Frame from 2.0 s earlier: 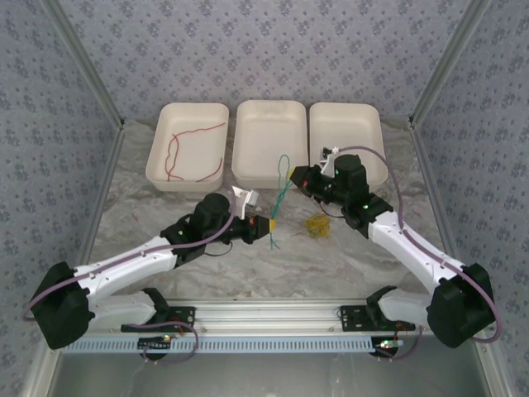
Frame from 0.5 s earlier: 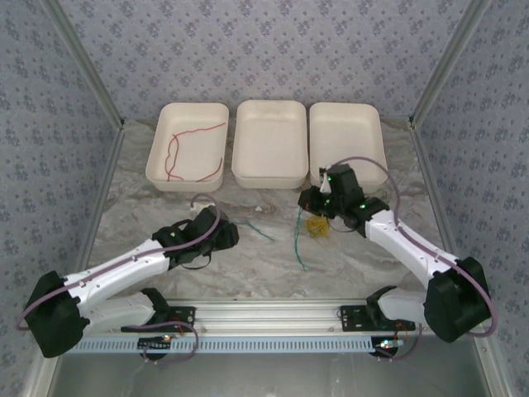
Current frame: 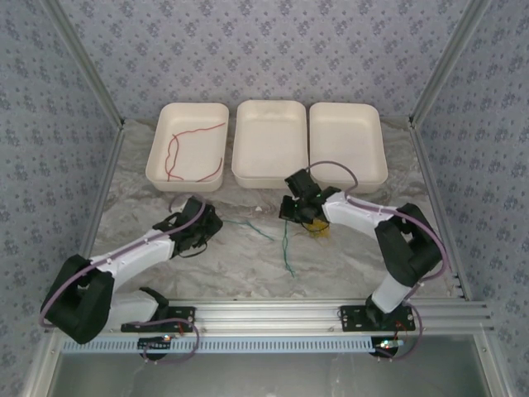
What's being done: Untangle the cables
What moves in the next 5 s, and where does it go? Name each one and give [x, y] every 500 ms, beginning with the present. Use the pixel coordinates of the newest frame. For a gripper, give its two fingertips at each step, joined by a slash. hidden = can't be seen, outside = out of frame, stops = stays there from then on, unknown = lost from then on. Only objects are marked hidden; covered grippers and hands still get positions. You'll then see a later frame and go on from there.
long green cable: [286, 246] [289, 236] [306, 213] [312, 218] [312, 218] [314, 218] [318, 215] [316, 209] [305, 200] [294, 191] [288, 186]
robot's left gripper: [206, 233]/[216, 223] [236, 223]/[245, 216] [296, 213]/[304, 216] [302, 212]/[311, 217] [308, 213]/[311, 215] [307, 212]/[313, 216] [310, 216]/[317, 221] [317, 218]/[318, 218] [303, 210]/[303, 210] [289, 196]/[289, 196] [287, 194]/[288, 194]
robot's right gripper: [285, 214]/[286, 214] [290, 197]/[291, 197] [308, 170]/[308, 171] [313, 175]/[314, 175] [313, 177]/[313, 178] [312, 178]/[313, 178] [315, 176]/[316, 177] [316, 176]/[317, 176] [314, 173]/[327, 179] [323, 199]/[335, 203] [305, 211]/[312, 218]

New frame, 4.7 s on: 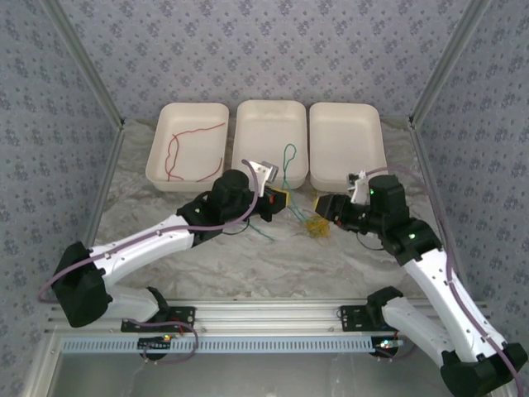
long green cable: [289, 187] [288, 185] [286, 185] [294, 186] [303, 187] [312, 189] [324, 191] [330, 191] [339, 183] [349, 177] [355, 173]
robot's left gripper: [288, 195]/[289, 196] [287, 193]/[287, 194] [287, 193]/[287, 193] [292, 199]/[292, 199] [303, 221]/[303, 222] [297, 227]/[297, 227] [293, 238]/[294, 239] [297, 244]/[297, 244] [300, 244]/[301, 244] [308, 239]/[308, 240] [314, 235]/[314, 235]
robot's right gripper: [314, 205]/[321, 210] [302, 214]/[310, 222] [302, 207]/[304, 215] [318, 196]/[319, 196] [350, 162]/[351, 163] [361, 148]/[362, 149] [385, 130]/[385, 130] [391, 100]/[392, 101] [401, 90]/[401, 90] [409, 80]/[409, 81] [422, 59]/[422, 60]

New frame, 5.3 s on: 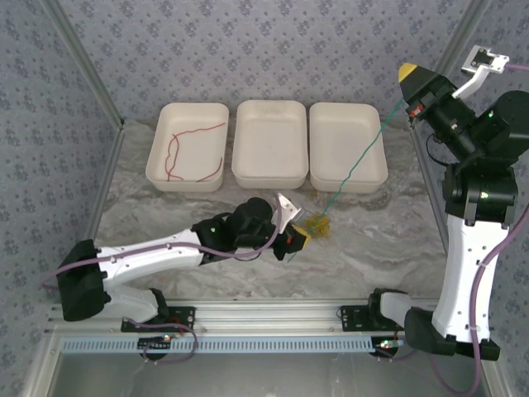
long green cable: [349, 177] [356, 174] [374, 174] [363, 187] [339, 194] [311, 166] [282, 133] [264, 110] [272, 124] [271, 139] [268, 139]
robot's left gripper: [307, 241]/[307, 241] [308, 233]/[309, 235] [273, 228]/[287, 241] [318, 195]/[338, 210] [337, 178]/[358, 193] [344, 180]/[345, 181] [275, 119]/[276, 119] [255, 99]/[256, 99] [268, 124]/[269, 124] [264, 141]/[275, 134] [256, 127]/[269, 121]
robot's right gripper: [407, 66]/[407, 66] [400, 64]/[401, 65] [379, 75]/[380, 76] [350, 84]/[351, 84] [337, 92]/[338, 92] [341, 94]/[342, 95] [361, 128]/[389, 141] [335, 168]/[362, 176] [333, 177]/[360, 184] [330, 181]/[357, 188] [318, 189]/[342, 194]

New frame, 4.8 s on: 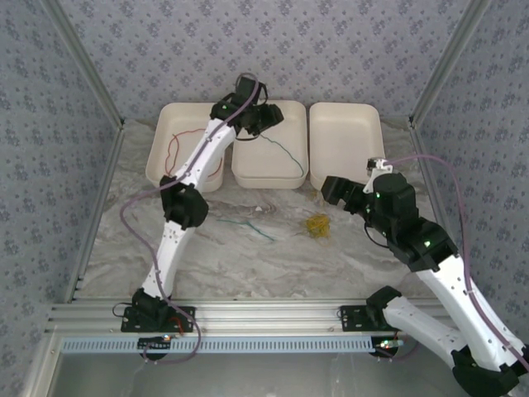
short green cable: [248, 225] [248, 225] [248, 225] [248, 225] [248, 225] [248, 225] [248, 224] [254, 223] [264, 219] [267, 219] [278, 216]
robot's left gripper: [266, 127]/[279, 119] [223, 167]/[233, 161] [202, 208]/[212, 201] [197, 225]/[202, 221] [197, 224]/[201, 220] [197, 223]/[201, 220] [197, 223]/[201, 220] [201, 225]/[208, 217] [232, 215]/[242, 201] [244, 202]/[250, 193] [259, 196]/[259, 196]
robot's right gripper: [328, 180]/[355, 188] [303, 208]/[320, 209] [274, 211]/[288, 210] [245, 218]/[256, 214] [244, 218]/[252, 214] [244, 219]/[253, 215] [246, 218]/[251, 216] [252, 216]/[252, 216] [260, 199]/[260, 198] [261, 201]/[262, 201] [271, 200]/[272, 200]

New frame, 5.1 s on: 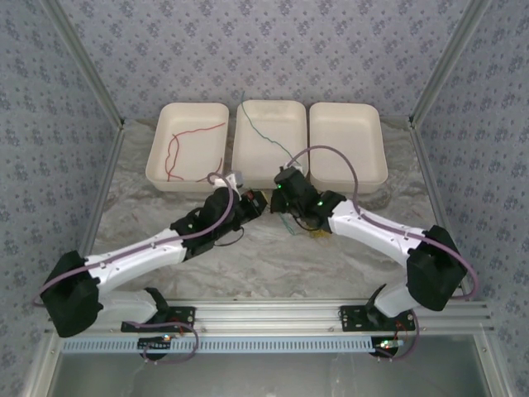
short green cable: [281, 215] [284, 203] [286, 191] [278, 180] [260, 173] [264, 176] [280, 161] [303, 157] [307, 163] [307, 170] [292, 162]
robot's left gripper: [265, 197]/[265, 197] [307, 223]/[308, 223] [299, 241]/[300, 242] [260, 155]/[260, 155] [256, 168]/[257, 168] [258, 174]/[258, 174] [246, 174]/[259, 168] [264, 198]/[281, 202] [281, 195]/[301, 210] [292, 183]/[303, 192] [296, 185]/[296, 185]
robot's right gripper: [278, 195]/[278, 195] [315, 162]/[316, 162] [346, 146]/[346, 147] [312, 179]/[323, 179] [273, 204]/[288, 188] [259, 185]/[269, 174] [271, 172]/[272, 171] [306, 145]/[307, 145] [305, 162]/[306, 163] [302, 166]/[302, 166] [300, 166]/[304, 168]

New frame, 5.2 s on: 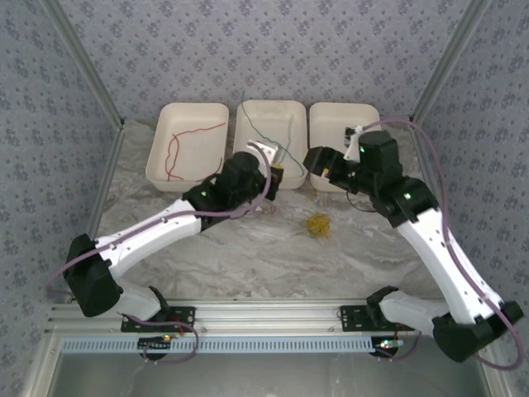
short green cable: [283, 156] [265, 141] [270, 135] [264, 144] stops
tangled yellow cable: [318, 225] [318, 225] [318, 225] [318, 225] [318, 225] [318, 225] [320, 220] [323, 198] [323, 179] [321, 186] [319, 193]
robot's left gripper: [280, 169]/[281, 169] [266, 136]/[266, 136] [270, 128]/[275, 124] [259, 124]/[270, 112] [264, 152]/[273, 148] [285, 228]/[300, 226] [302, 223]/[305, 223] [284, 192]/[284, 192] [224, 176]/[224, 176] [171, 182]/[171, 182] [149, 177]/[149, 177]
robot's right gripper: [306, 158]/[323, 167] [317, 170]/[336, 176] [319, 178]/[337, 184] [323, 181]/[342, 187] [333, 199]/[346, 204] [327, 223]/[338, 229] [325, 223]/[326, 223] [334, 185]/[335, 185] [340, 178]/[341, 178] [355, 191]/[356, 191] [385, 191]/[386, 192]

